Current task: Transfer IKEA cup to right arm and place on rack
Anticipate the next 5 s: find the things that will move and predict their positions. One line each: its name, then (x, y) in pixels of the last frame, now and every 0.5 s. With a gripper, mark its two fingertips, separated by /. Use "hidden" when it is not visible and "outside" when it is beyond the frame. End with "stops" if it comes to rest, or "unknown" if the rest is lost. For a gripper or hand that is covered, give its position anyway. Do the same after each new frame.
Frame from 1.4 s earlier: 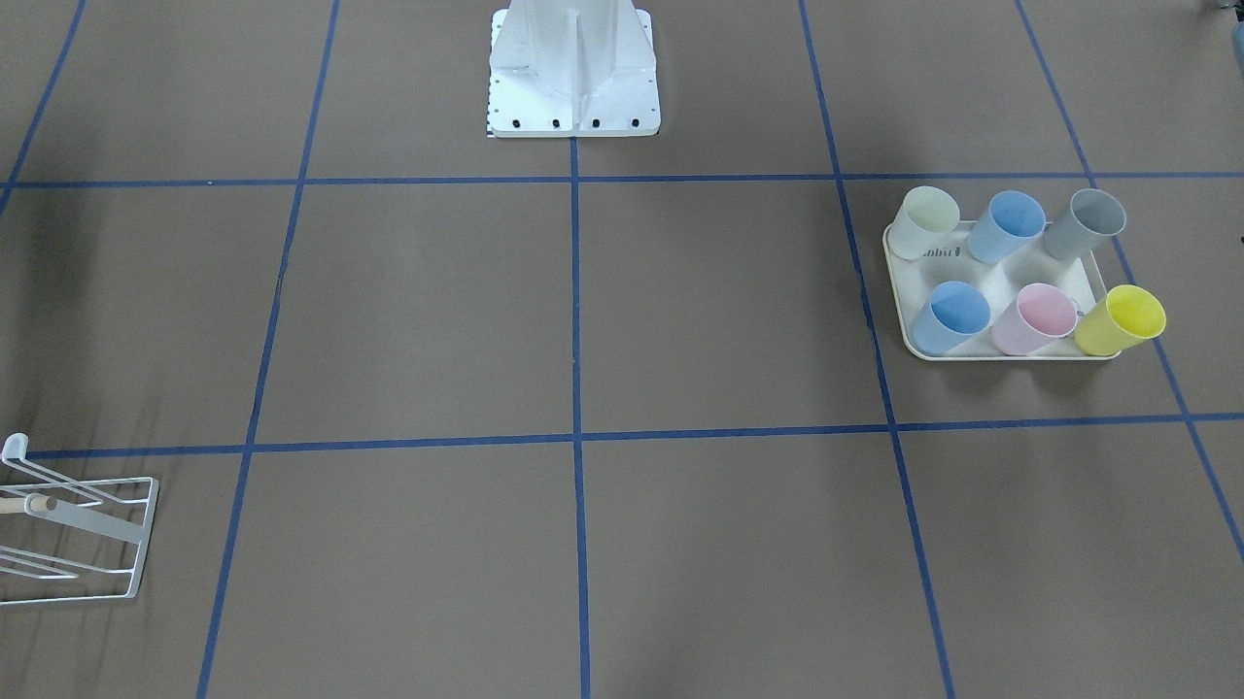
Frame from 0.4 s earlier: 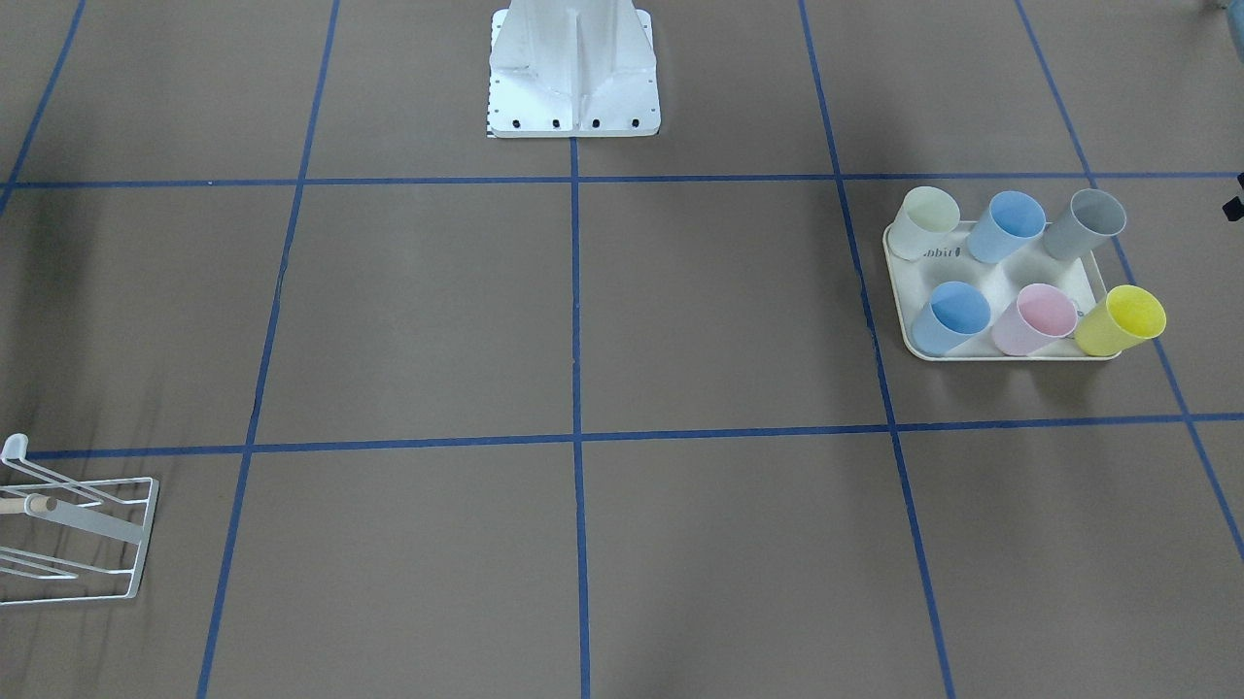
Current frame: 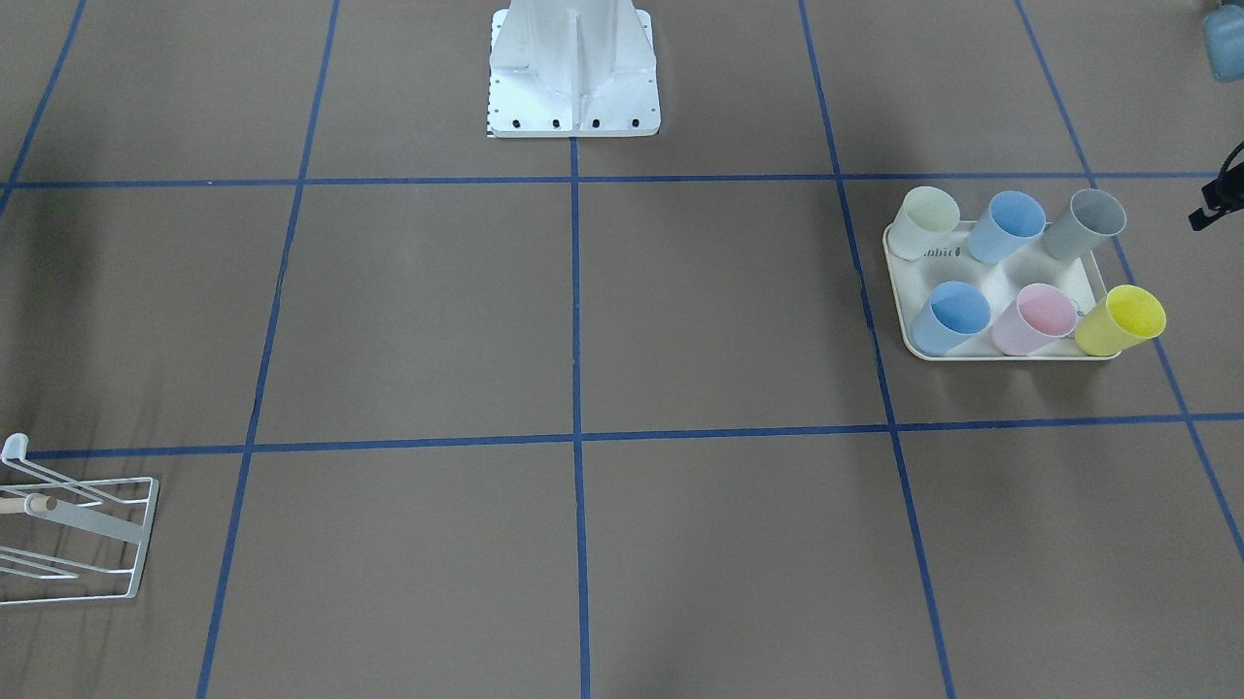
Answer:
yellow cup: (1120, 320) (1120, 320) (1120, 320) (1120, 320) (1118, 316) (1114, 312) (1082, 301) (1049, 290) (1015, 280) (873, 280) (760, 229)
robot's left gripper: outside/(1196, 224) (1224, 254)/(1162, 253) (1225, 294)/(1163, 295) (1211, 304)/(1149, 305) (1189, 309)/(1136, 308) (1146, 312)/(1144, 312) (1184, 286)/(1183, 286) (1183, 261)/(1181, 261) (1051, 270)/(1049, 270) (902, 274)/(900, 275) (786, 222)/(784, 222)
robot's right gripper: outside outside outside outside outside outside (1, 330)/outside (102, 368)/(24, 377) (316, 385)/(244, 388) (503, 345)/(442, 350) (589, 241)/(557, 268)

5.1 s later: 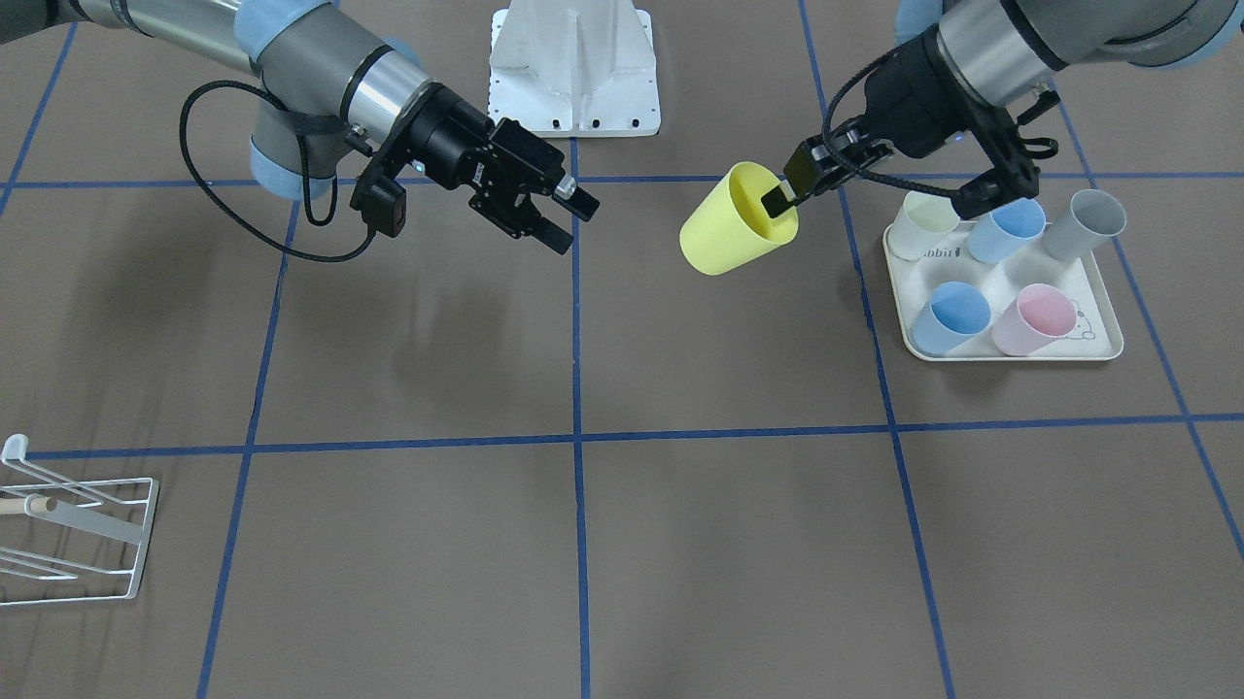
yellow cup: (739, 219) (698, 150) (657, 80) (633, 42) (623, 34) (614, 25) (616, 25) (555, 154) (490, 291) (349, 406) (118, 494)
robot's left gripper: (771, 209)/(770, 209) (722, 133)/(721, 133) (698, 62)/(697, 62) (657, 24)/(657, 24) (649, 12)/(649, 12) (646, 4)/(645, 4) (647, 0)/outside (699, 21)/(694, 14) (788, 134)/(792, 127) (831, 239)/(828, 239) (884, 319)/(869, 324)
robot's right gripper: (595, 216)/(571, 248) (586, 98)/(596, 150) (578, 46)/(602, 109) (591, 3)/(620, 74) outside/(618, 64) outside/(615, 69) (592, 6)/(618, 61) (583, 19)/(609, 73) (529, 234)/(520, 275) (364, 415)/(313, 435) (119, 480)/(34, 495)

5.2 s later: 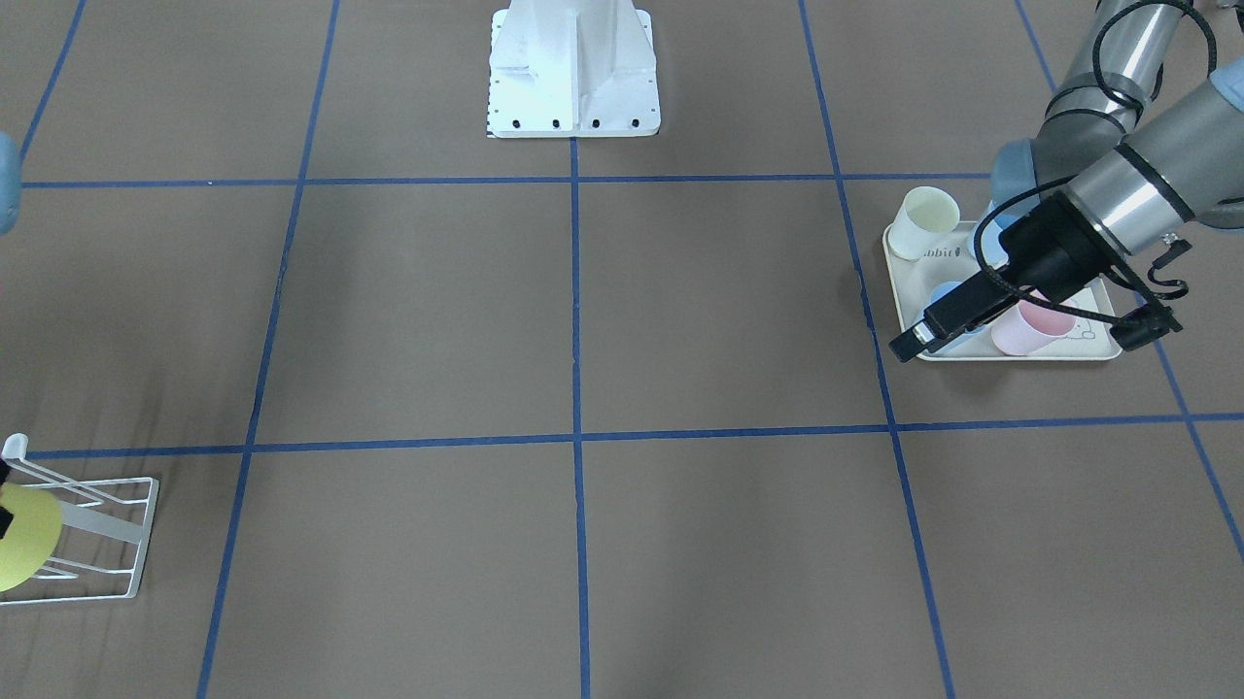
yellow cup: (10, 536) (6, 546) (3, 557) (2, 566) (10, 570) (17, 574) (24, 576) stops
robot's left gripper: (920, 345)/(895, 351) (943, 354)/(912, 361) (945, 353)/(912, 359) (944, 353)/(912, 358) (967, 352)/(934, 356) (1078, 332)/(1039, 327) (1127, 308)/(1080, 306) (1118, 302)/(1066, 307) (1094, 303)/(1052, 309) (1051, 306)/(1049, 306) (1109, 296)/(1108, 297)
robot's right gripper: (12, 526)/outside outside outside outside outside outside (27, 506)/outside (83, 488)/outside (103, 481)/(6, 494) (132, 475)/(38, 487) (192, 464)/(101, 475)

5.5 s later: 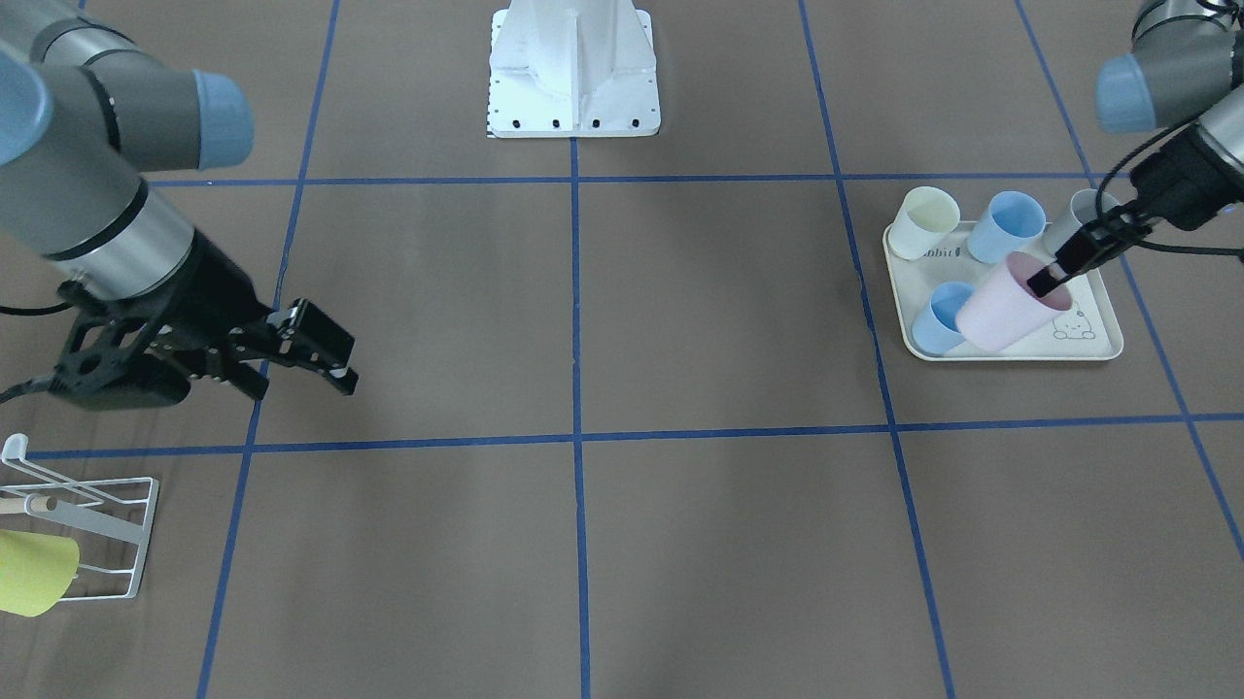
pink cup: (1013, 303) (865, 228) (718, 154) (640, 84) (620, 42) (592, 29) (576, 24) (574, 25) (460, 188) (325, 383) (54, 521)
robot's left gripper: (1032, 290)/(1031, 290) (767, 243)/(766, 243) (686, 159)/(685, 159) (669, 63)/(669, 63) (649, 28)/(649, 28) (619, 11)/(619, 11) (605, 4)/(605, 4) (614, 1)/outside (750, 103)/(756, 84) (874, 217)/(852, 206) (956, 272)/(920, 267)
robot's right gripper: (351, 387)/(269, 393) (505, 262)/(445, 283) (538, 128)/(509, 184) (557, 34)/(555, 114) outside/(567, 74) outside/(571, 72) outside/(576, 69) outside/(580, 60) (504, 132)/(517, 190) (345, 364)/(323, 398) (36, 522)/outside

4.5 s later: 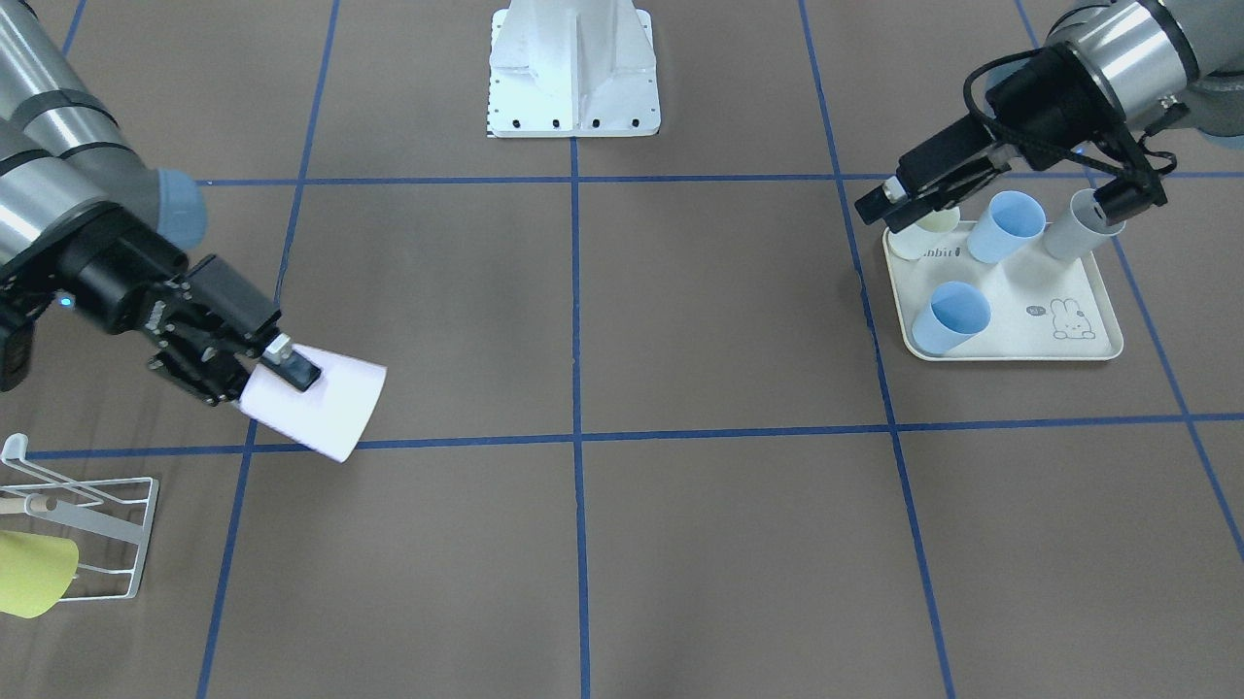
pink cup: (313, 400) (29, 532) hidden hidden hidden hidden hidden hidden hidden hidden hidden
robot's left gripper: (884, 224)/(859, 214) (962, 274)/(925, 271) (1020, 300)/(975, 299) (1032, 307)/(983, 307) (1031, 303)/(982, 302) (1031, 300)/(983, 299) (1033, 299)/(984, 298) (1048, 290)/(1001, 293) (1047, 287)/(994, 294) (1022, 286)/(967, 299) (1005, 296)/(960, 309)
robot's right gripper: (324, 380)/(298, 412) (5, 531)/outside outside outside outside outside outside outside outside outside outside

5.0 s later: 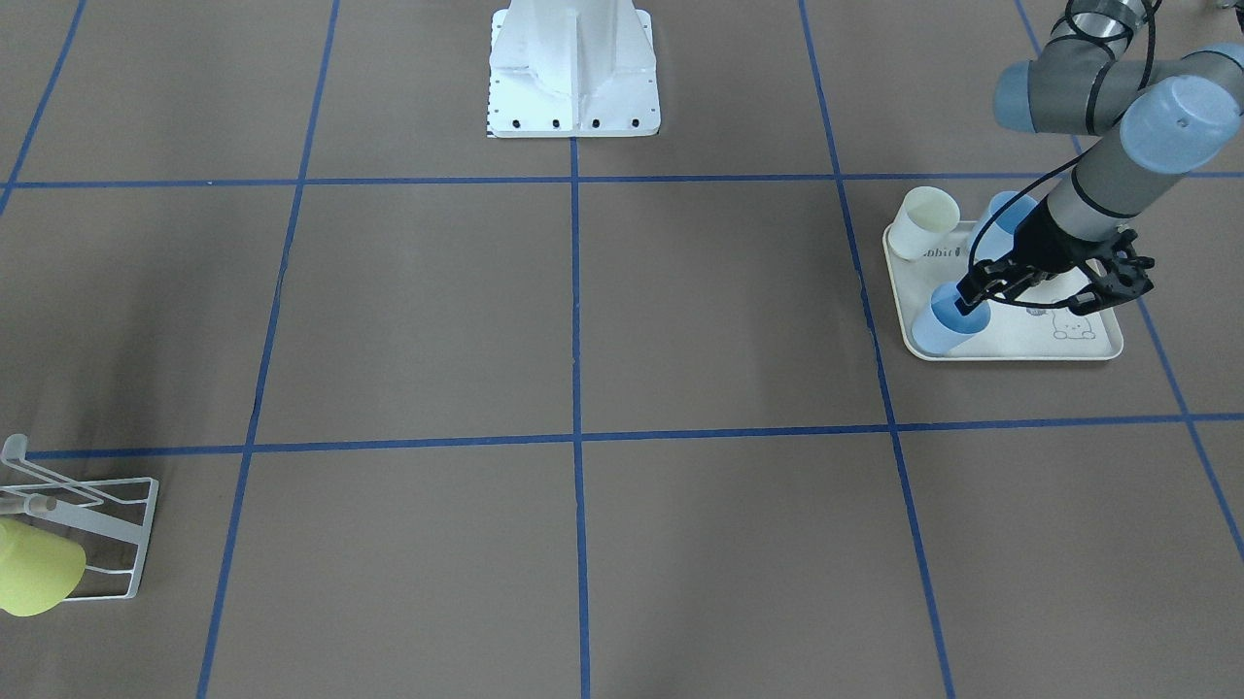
blue cup: (951, 318) (928, 311) (905, 304) (848, 262) (759, 186) (671, 110) (623, 55) (613, 26) (595, 2) (591, 0) (581, 10)
robot's left gripper: (1007, 295)/(960, 308) (974, 308)/(963, 311) (958, 293)/(956, 293) (848, 275)/(846, 275) (712, 203)/(710, 203) (652, 100)/(651, 99) (647, 58)/(647, 58) (635, 8)/(635, 8) outside outside outside
robot's right gripper: outside outside (110, 405)/(16, 424) (313, 321)/(231, 331) (451, 204)/(396, 228) (503, 61)/(478, 129) outside/(537, 56) outside/(566, 28) outside/(579, 24) outside/(586, 18) outside/(590, 9)

